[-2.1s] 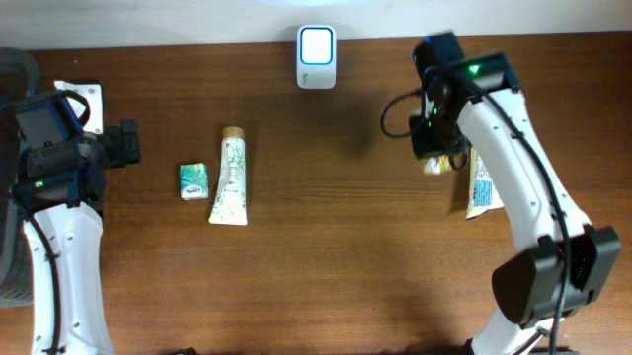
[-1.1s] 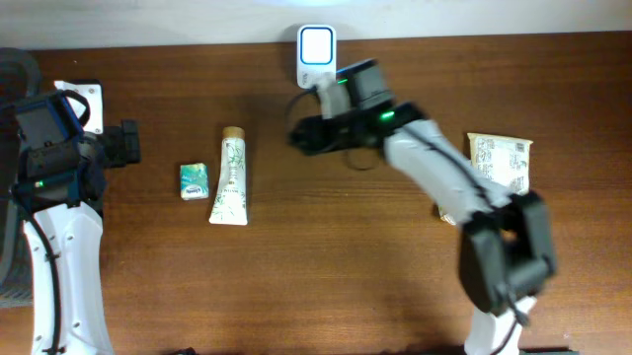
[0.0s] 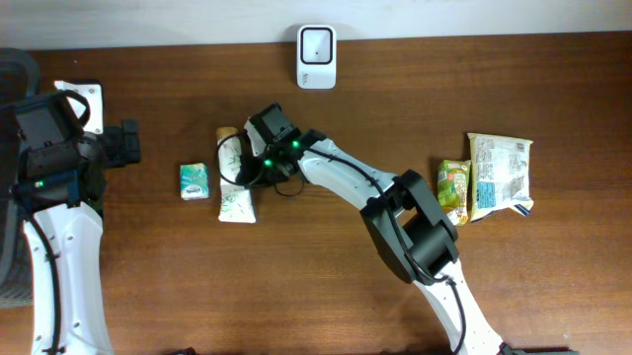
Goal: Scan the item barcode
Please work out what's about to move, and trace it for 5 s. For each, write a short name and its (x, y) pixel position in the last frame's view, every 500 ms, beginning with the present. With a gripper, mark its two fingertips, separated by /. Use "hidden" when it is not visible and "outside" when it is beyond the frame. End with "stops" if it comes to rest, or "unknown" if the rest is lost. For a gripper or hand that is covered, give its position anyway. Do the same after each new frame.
white tube with gold cap: (234, 177) (318, 181) (324, 179) (327, 179) (332, 176) (304, 180) (309, 191) (314, 194) (319, 186) (331, 154) (343, 122)
robot's right gripper: (243, 183)/(243, 183) (321, 185)/(330, 181) (294, 208)/(321, 186) (316, 209)/(339, 186) (341, 195)/(342, 194) (308, 188)/(308, 188) (313, 214)/(326, 211) (316, 182)/(346, 168) (317, 196)/(325, 193) (317, 189)/(318, 189) (347, 130)/(347, 129)

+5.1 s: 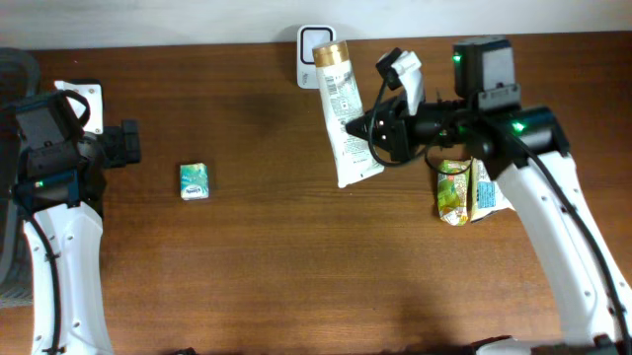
green snack pouch: (453, 192) (453, 192) (453, 192) (453, 192) (453, 192) (454, 192) (457, 192) (462, 192) (467, 192) stops
white tube with gold cap: (346, 115) (341, 88) (336, 61) (336, 47) (331, 54) (329, 78) (394, 151) (437, 194) (444, 194) (450, 193) (450, 193)
white and blue printed bag: (500, 176) (500, 176) (500, 176) (500, 176) (500, 176) (500, 176) (500, 176) (502, 176) (508, 177) stops
robot's right gripper: (349, 128)/(349, 128) (353, 116)/(353, 116) (345, 44)/(345, 44) (342, 59)/(342, 59) (342, 59)/(342, 58) (320, 94)/(320, 94) (376, 189)/(376, 189) (443, 195)/(468, 193) (346, 134)/(371, 133) (198, 169)/(222, 163) (201, 183)/(216, 182)

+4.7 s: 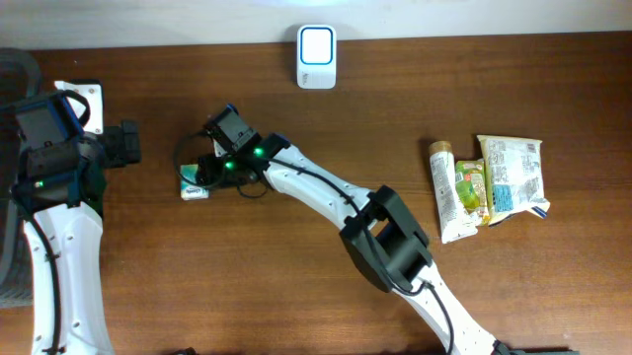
small teal tissue pack: (195, 181) (195, 181) (202, 181) (214, 181) (229, 180) (259, 172) (296, 152) (328, 119) (304, 150) hidden (318, 36)
robot's right gripper: (198, 180)/(217, 177) (201, 184)/(211, 184) (211, 188)/(211, 188) (248, 141)/(255, 139) (227, 178)/(237, 176) (238, 192)/(238, 192) (304, 162)/(304, 162) (345, 115)/(345, 116) (310, 157)/(310, 157) (322, 47)/(322, 47) (319, 31)/(319, 31)

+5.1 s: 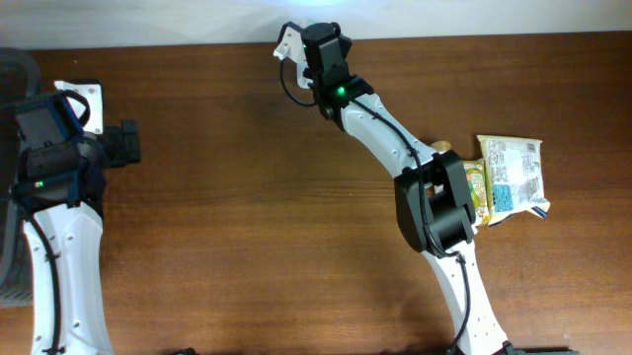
small teal tissue pack: (318, 36) (315, 47) (329, 89) (394, 155) (426, 182) stops
robot's left gripper: (62, 131)/(123, 128) (62, 131)/(123, 128) (62, 131)/(123, 128) (62, 131)/(123, 128) (62, 131)/(123, 128) (62, 131)/(123, 128) (62, 131)/(123, 128) (62, 131)/(123, 128) (62, 131)/(123, 128) (62, 131)/(123, 128) (81, 160)/(146, 157)
robot's right gripper: (323, 35)/(323, 35) (319, 40)/(319, 40) (318, 81)/(318, 81) (422, 168)/(422, 168) (411, 170)/(453, 165) (471, 190)/(539, 175) (490, 190)/(561, 184) (448, 218)/(501, 215) (446, 214)/(498, 210) stops

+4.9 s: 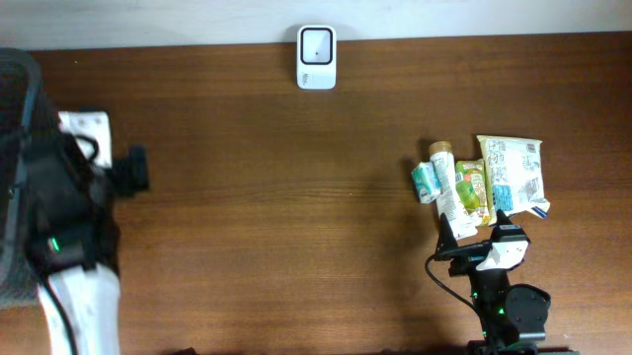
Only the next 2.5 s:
robot's left gripper: (65, 152)/(129, 148) (148, 204)/(207, 210) (156, 221)/(212, 228) stops

